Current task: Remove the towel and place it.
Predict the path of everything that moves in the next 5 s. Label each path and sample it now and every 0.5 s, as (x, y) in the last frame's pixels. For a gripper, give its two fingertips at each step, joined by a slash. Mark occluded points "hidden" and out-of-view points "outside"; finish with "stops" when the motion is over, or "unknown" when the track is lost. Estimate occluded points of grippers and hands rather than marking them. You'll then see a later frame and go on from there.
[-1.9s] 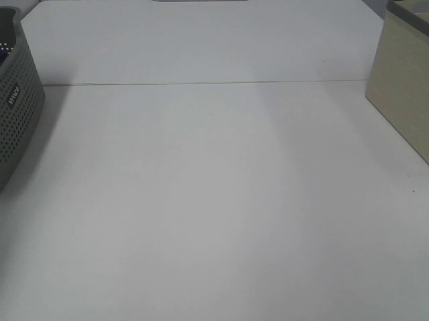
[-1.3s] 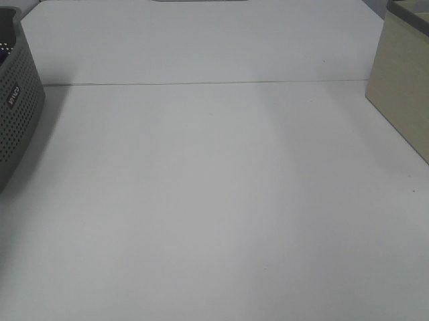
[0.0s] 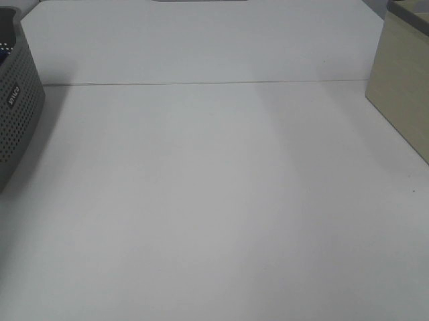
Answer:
blue towel: (2, 56) (2, 56) hidden (23, 43) (86, 39) (104, 53) (111, 60) (115, 63) (116, 64) (117, 64) (123, 61)
right gripper: outside outside outside outside (375, 177)/(427, 114) (310, 105)/(339, 65) (264, 82)/(279, 54) (188, 82)/(206, 54) (163, 82)/(174, 65) (170, 76)/(172, 72) (183, 82)/(185, 79)

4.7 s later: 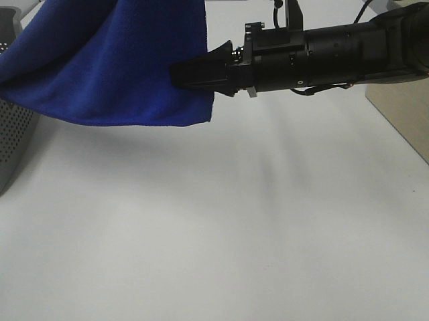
blue towel: (118, 64) (129, 58) (147, 43) (192, 52) (237, 60) (222, 58) (198, 54) (198, 52) (202, 51) (197, 51) (210, 52)
right gripper: (170, 76)/(172, 72) (196, 84)/(198, 81) (254, 45)/(255, 43) outside outside outside outside outside outside outside outside

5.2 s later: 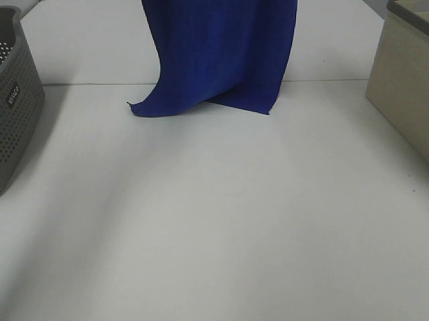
blue towel: (219, 52) (206, 53) (200, 53) (197, 71) (199, 122) (201, 174) (206, 216) (207, 232) (206, 235) stops
left gripper: outside outside outside outside outside (30, 201)/(35, 196) (30, 293)/(36, 288) outside outside outside outside
right gripper: outside outside outside outside outside (338, 180)/(343, 185) (357, 272)/(363, 278) outside outside outside outside

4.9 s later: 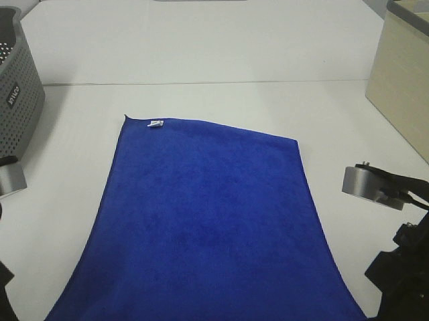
blue towel: (206, 235) (207, 235) (212, 235) (218, 234) stops
left gripper: outside outside outside outside outside (13, 272)/(55, 277) (34, 152)/(76, 159) (55, 123)/(93, 124) (72, 130)/(105, 126) (88, 137)/(118, 131) (97, 139)/(125, 132)
right gripper: outside outside outside outside outside (322, 230)/(362, 232) (349, 131)/(407, 139) (322, 98)/(373, 111) (304, 97)/(346, 113) (300, 113)/(339, 129) (291, 129)/(330, 141)

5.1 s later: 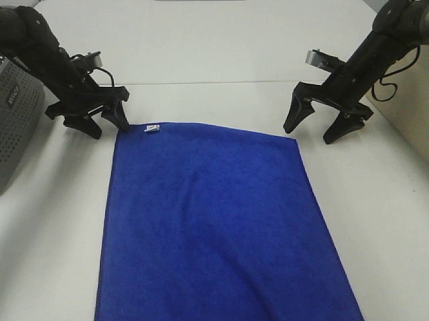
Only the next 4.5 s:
blue towel: (217, 234) (217, 234) (217, 234) (217, 234) (218, 233) (220, 232) (222, 223) (225, 207) (228, 203) (229, 206)
left gripper: (98, 138)/(126, 130) (98, 137)/(127, 130) (98, 138)/(125, 132) (110, 139)/(139, 134) (124, 135)/(143, 132) (138, 132)/(146, 130) (147, 103)/(151, 101) (154, 62)/(157, 60) (164, 56)/(166, 53) (174, 71)/(176, 68)
right gripper: (288, 132)/(327, 142) (283, 135)/(323, 142) (281, 133)/(321, 142) (261, 136)/(301, 143) (261, 134)/(287, 139) (263, 133)/(274, 135) (264, 108)/(268, 109) (267, 70)/(271, 72) (269, 60)/(273, 61) (270, 68)/(273, 70)

